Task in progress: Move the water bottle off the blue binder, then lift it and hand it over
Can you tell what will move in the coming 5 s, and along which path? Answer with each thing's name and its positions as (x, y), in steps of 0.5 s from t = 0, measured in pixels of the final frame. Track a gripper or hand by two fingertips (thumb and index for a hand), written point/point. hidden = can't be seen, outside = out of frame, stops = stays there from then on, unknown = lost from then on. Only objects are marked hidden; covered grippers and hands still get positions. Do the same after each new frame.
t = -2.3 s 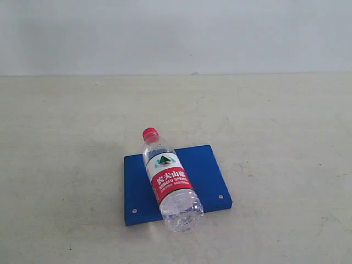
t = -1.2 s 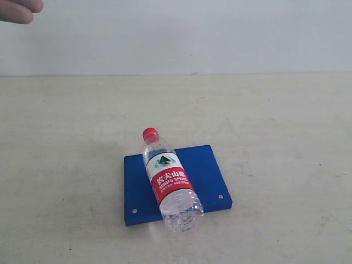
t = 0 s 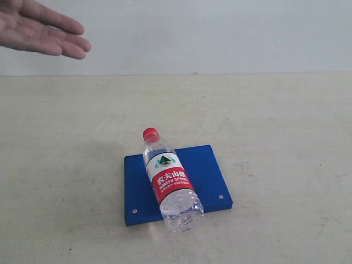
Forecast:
clear water bottle with red cap: (171, 182) (171, 182) (171, 182) (171, 182) (172, 182) (173, 183) (181, 174) (195, 116) (211, 83) (217, 77) (213, 70)
human hand: (30, 0)/(82, 30) (27, 0)/(77, 23) (25, 0)/(73, 16) (22, 0)/(68, 8) (29, 0)/(77, 6) (37, 0)/(86, 4) (37, 0)/(85, 2) (25, 0)/(67, 1) (21, 0)/(62, 6) (27, 0)/(71, 12) (30, 0)/(76, 15)
robot's right gripper: outside (235, 97)/(261, 100) (150, 104)/(177, 106) (153, 130)/(178, 131) (146, 134)/(170, 138) (142, 140)/(166, 145) (146, 139)/(159, 141) (177, 59)/(190, 56) (202, 28)/(216, 23) (209, 36)/(223, 30) (205, 37)/(226, 28)

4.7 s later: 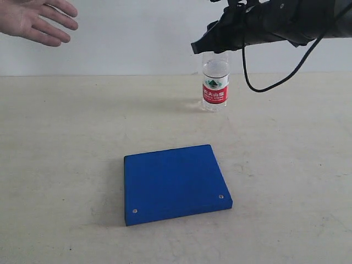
clear water bottle with red cap: (216, 74) (212, 67) (218, 67) stops
blue binder: (174, 185) (174, 185) (174, 185) (174, 185) (174, 185) (174, 185) (174, 185) (174, 185) (159, 183) (137, 181) (124, 176)
human hand: (30, 0)/(76, 13) (30, 0)/(76, 16) (5, 0)/(47, 2) (13, 0)/(54, 3) (29, 0)/(72, 8) (25, 0)/(67, 9) (25, 0)/(69, 7) (26, 0)/(69, 7) (24, 0)/(67, 8) (24, 0)/(66, 7) (24, 0)/(66, 3)
robot's left gripper: outside outside outside outside outside outside (17, 187)/(49, 176) (80, 196)/(110, 191) (101, 172)/(116, 171) (101, 172)/(116, 172) (79, 139)/(103, 138)
robot's right gripper: (207, 40)/(223, 33) (210, 5)/outside outside outside (244, 186)/(275, 187) (208, 167)/(235, 164) (227, 153)/(249, 161) (218, 171)/(238, 181) (186, 165)/(198, 177) (169, 190)/(170, 190) (164, 179)/(164, 179)

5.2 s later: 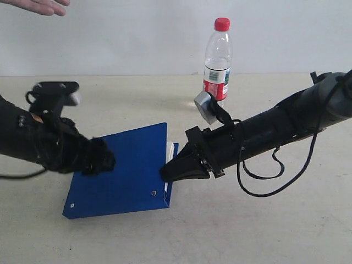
blue binder: (122, 173) (120, 171) (119, 172) (117, 173) (117, 173) (117, 173) (117, 173) (129, 170) (130, 168) (119, 160) (112, 147)
human hand: (25, 0)/(66, 0) (23, 0)/(66, 0) (22, 0)/(66, 1) (21, 0)/(65, 2) (19, 0)/(62, 3) (15, 0)/(58, 5) (15, 0)/(59, 7) (19, 0)/(62, 9) (17, 0)/(59, 10) (16, 0)/(58, 9) (14, 0)/(58, 1)
robot's left gripper: (80, 163)/(111, 170) (131, 179)/(150, 208) (130, 197)/(145, 233) (114, 143)/(136, 169) (70, 145)/(83, 153) (46, 170)/(80, 170) (59, 174)/(91, 172) (85, 182)/(113, 179) (86, 177)/(114, 175) (70, 159)/(91, 161) (60, 127)/(88, 129)
robot's right gripper: (162, 175)/(163, 175) (161, 169)/(161, 170) (162, 167)/(162, 167) (158, 159)/(159, 159) (160, 164)/(166, 167) (168, 161)/(188, 168) (162, 167)/(181, 177) (158, 175)/(176, 183) (155, 185)/(163, 188) (143, 178)/(146, 179) (141, 154)/(143, 154)

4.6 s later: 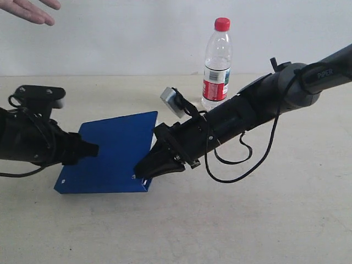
blue binder: (110, 155) (113, 145) (136, 141) (132, 144) (130, 145) (121, 137) (107, 133) (99, 128) (71, 136) (32, 123) (38, 91)
human hand: (17, 0)/(59, 7) (14, 0)/(57, 0) (17, 0)/(62, 2) (15, 0)/(60, 5) (13, 0)/(57, 9) (11, 0)/(52, 10) (11, 0)/(52, 6) (4, 0)/(41, 12) (17, 26)/(83, 30) (22, 67)/(67, 89) (46, 48)/(73, 64)
robot's left gripper: (57, 149)/(82, 152) (69, 119)/(96, 123) (118, 143)/(138, 162) (119, 142)/(143, 160) (114, 177)/(146, 199) (91, 185)/(108, 193) (87, 180)/(101, 187) (69, 142)/(81, 147) (35, 110)/(49, 115) outside outside
robot's right gripper: (138, 173)/(140, 174) (153, 134)/(154, 135) (170, 112)/(171, 114) (152, 119)/(153, 120) (137, 114)/(138, 115) (103, 124)/(104, 124) (103, 107)/(103, 107) (163, 69)/(164, 69) (173, 56)/(173, 56) (173, 55)/(174, 55) (177, 57)/(177, 57)

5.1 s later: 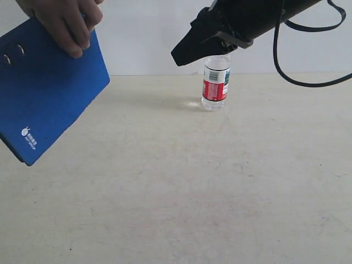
blue binder: (41, 84) (79, 56) (109, 35) (104, 35) (111, 25) (132, 33) (152, 42) (163, 46) (161, 45) (162, 41) (167, 31)
human hand: (52, 41)/(76, 54) (69, 27)/(84, 29) (81, 17)/(91, 9) (77, 16)/(91, 11) (82, 2)/(93, 3) (112, 10)/(107, 16) (142, 18)/(121, 30) (159, 24)/(129, 41) (158, 25)/(128, 47) (160, 20)/(134, 48) (167, 5)/(153, 40)
robot's right gripper: (177, 57)/(177, 57) (177, 57)/(177, 57) (177, 57)/(177, 57) (179, 50)/(179, 50) outside outside outside (345, 201)/(345, 201) outside outside outside

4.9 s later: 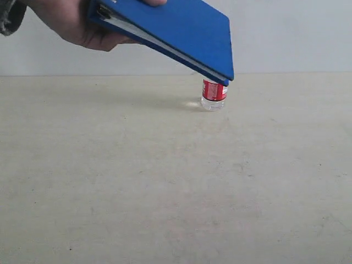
blue binder: (164, 28) (179, 46) (187, 59) (192, 69) (181, 78) (150, 71) (145, 61) (134, 64) (135, 70) (135, 73) (137, 81)
human hand: (165, 1)/(151, 36) (177, 19)/(160, 56) (185, 33)/(165, 73) (193, 47)/(169, 86) (184, 60)/(151, 94) (156, 50)/(113, 84) (152, 37)/(106, 75) (141, 42)/(96, 82) (143, 49)/(97, 89) (141, 54)/(101, 92) (145, 60)/(105, 97)

